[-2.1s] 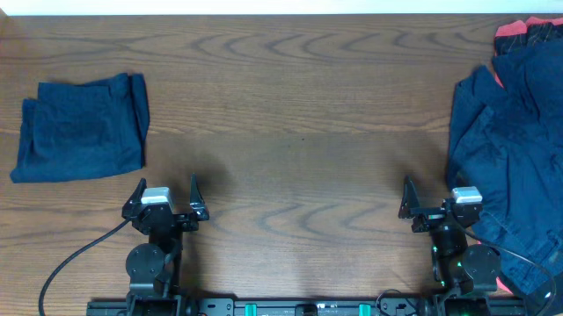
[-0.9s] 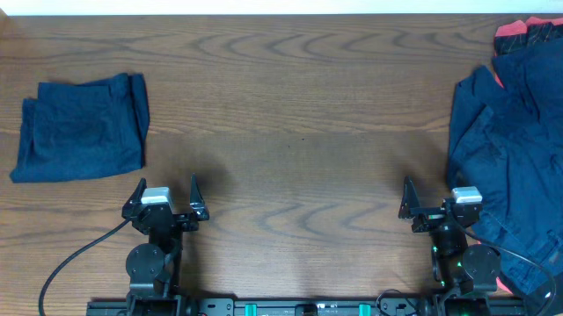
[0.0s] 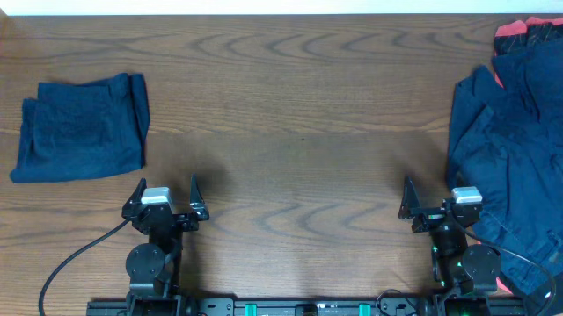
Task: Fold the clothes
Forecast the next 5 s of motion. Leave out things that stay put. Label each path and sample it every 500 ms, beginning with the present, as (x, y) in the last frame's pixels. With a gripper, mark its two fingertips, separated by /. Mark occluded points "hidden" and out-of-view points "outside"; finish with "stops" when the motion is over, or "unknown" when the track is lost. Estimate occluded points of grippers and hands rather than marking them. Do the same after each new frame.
navy blue shorts: (523, 162) (523, 162) (523, 162) (523, 162) (523, 162) (523, 162) (523, 162) (510, 153) (492, 138) (444, 123) (433, 118)
robot's left gripper: (146, 181)/(193, 177) (146, 181)/(193, 177) (146, 182)/(192, 176) (150, 190)/(196, 184) (154, 185)/(200, 179) (157, 185)/(203, 179) (158, 185)/(203, 179) (158, 185)/(203, 179) (157, 183)/(203, 177) (157, 177)/(203, 171) (172, 166)/(216, 162)
robot's right gripper: (408, 177)/(456, 173) (408, 177)/(456, 173) (409, 176)/(455, 175) (416, 160)/(463, 162) (407, 144)/(454, 143) (448, 153)/(487, 161) (456, 168)/(462, 170) (453, 167)/(453, 167) (416, 119)/(416, 119) (315, 81)/(353, 77) (406, 105)/(453, 115)

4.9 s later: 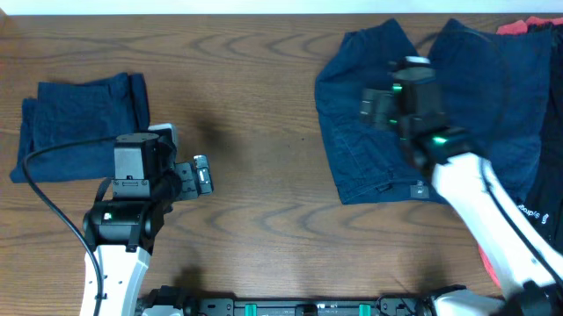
navy blue shorts: (433, 118) (433, 118) (433, 118) (433, 118) (432, 119) (409, 123) (346, 127) (313, 128) stops
robot's left gripper: (162, 170)/(207, 165) (225, 171)/(263, 169) (286, 186)/(322, 179) (335, 191)/(368, 182) (350, 191)/(360, 187) (336, 196)/(336, 196) (173, 125)/(192, 100) (231, 192)/(256, 165) (284, 213)/(310, 199) (293, 221)/(317, 208) (294, 216)/(297, 214)
robot's right gripper: (371, 96)/(416, 100) (443, 132)/(492, 149) (445, 138)/(494, 155) (445, 141)/(493, 158) stops

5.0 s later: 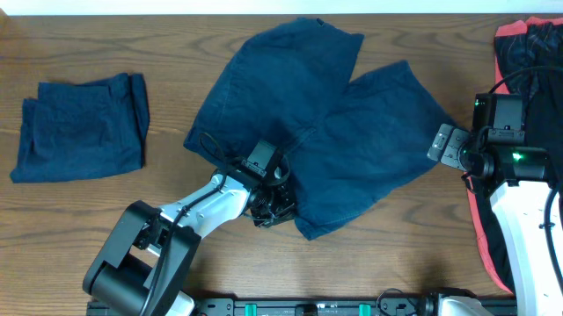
navy blue shorts: (313, 128) (299, 126) (290, 131) stops
robot's left gripper: (294, 216)/(297, 214) (248, 208)/(249, 207) (208, 193)/(219, 178) (197, 158)/(209, 150) (204, 157)/(216, 150) (212, 156)/(223, 149) (213, 156)/(222, 149) (213, 156)/(222, 149) (212, 158)/(220, 151) (219, 157)/(229, 151) (216, 151)/(225, 145)

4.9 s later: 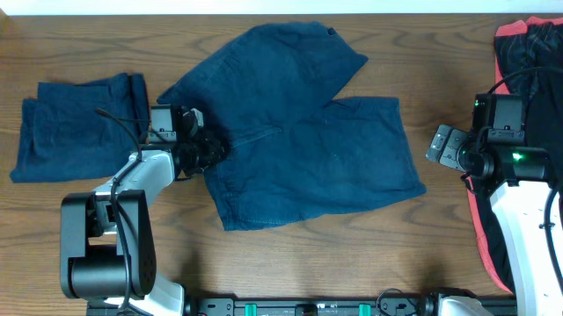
navy blue shorts: (291, 131) (291, 131) (283, 144) (273, 156) (267, 164) (262, 171) (258, 176) (257, 176) (257, 176) (257, 176) (280, 168)
robot's left gripper: (218, 153)/(227, 148) (221, 148)/(222, 148) (209, 160)/(210, 159) (198, 170)/(198, 169) (179, 184)/(179, 183) (172, 197)/(173, 197) (165, 198)/(166, 197) (164, 197)/(165, 196) (165, 197)/(166, 197) (165, 196)/(166, 195) (189, 168)/(190, 167)
robot's right gripper: (439, 143)/(486, 159) (439, 143)/(486, 159) (428, 143)/(463, 152) (390, 142)/(414, 147) (375, 137)/(395, 141) (351, 132)/(371, 132) (344, 139)/(365, 138) (340, 138)/(358, 137) (324, 132)/(341, 129) (333, 125)/(333, 125) (380, 126)/(380, 126)

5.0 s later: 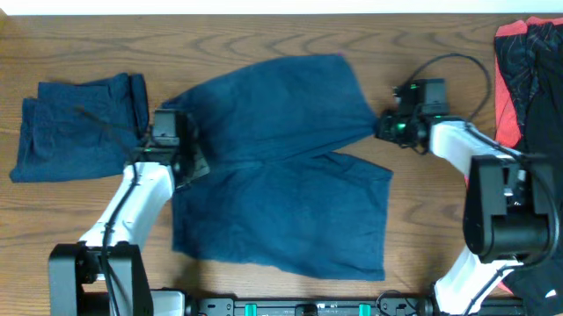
navy blue shorts: (280, 168) (289, 161) (286, 160) (286, 160) (286, 160) (287, 157) (290, 150) (291, 149) (291, 148) (291, 148) (304, 140)
robot's left gripper: (189, 168)/(190, 167) (198, 146)/(199, 146) (187, 152)/(198, 147) (178, 189)/(202, 183) (185, 205)/(208, 197) (195, 201)/(216, 193) (197, 181)/(219, 172) (202, 180)/(224, 169) (194, 206)/(219, 195) (191, 212)/(217, 201) (194, 214)/(220, 203)
robot's right gripper: (380, 126)/(380, 126) (396, 123)/(398, 123) (402, 124)/(414, 127) (401, 162)/(420, 167) (362, 193)/(380, 193) (367, 175)/(384, 176) (376, 141)/(389, 143) (383, 142)/(403, 145) (366, 193)/(388, 195) (352, 196)/(374, 197) (381, 152)/(401, 155)

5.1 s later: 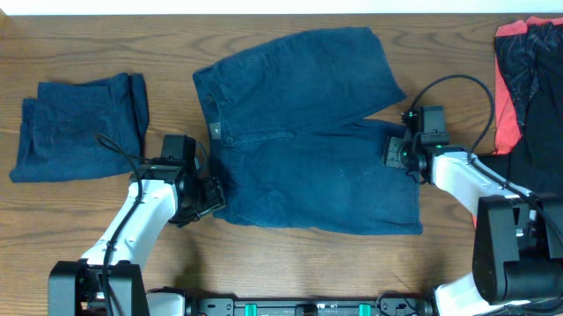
navy blue shorts: (307, 138) (308, 138) (308, 138) (308, 138) (308, 138) (308, 138) (307, 139) (300, 149) (291, 160) (287, 162) (283, 153)
robot's left gripper: (196, 213)/(223, 202) (217, 230)/(241, 216) (216, 223)/(234, 209) (222, 218)/(230, 211) (226, 212)/(226, 212) (226, 212)/(226, 211) (225, 216)/(226, 216) (221, 232)/(222, 231) (215, 261)/(216, 260) (198, 239)/(199, 239) (189, 207)/(190, 207)
robot's right gripper: (386, 150)/(409, 154) (391, 140)/(422, 143) (401, 179)/(433, 189) (401, 202)/(435, 230) (404, 213)/(433, 244) (398, 222)/(421, 253) (406, 223)/(406, 224) (409, 229)/(409, 229) (431, 207)/(431, 207) (434, 145)/(434, 145) (388, 100)/(388, 100)

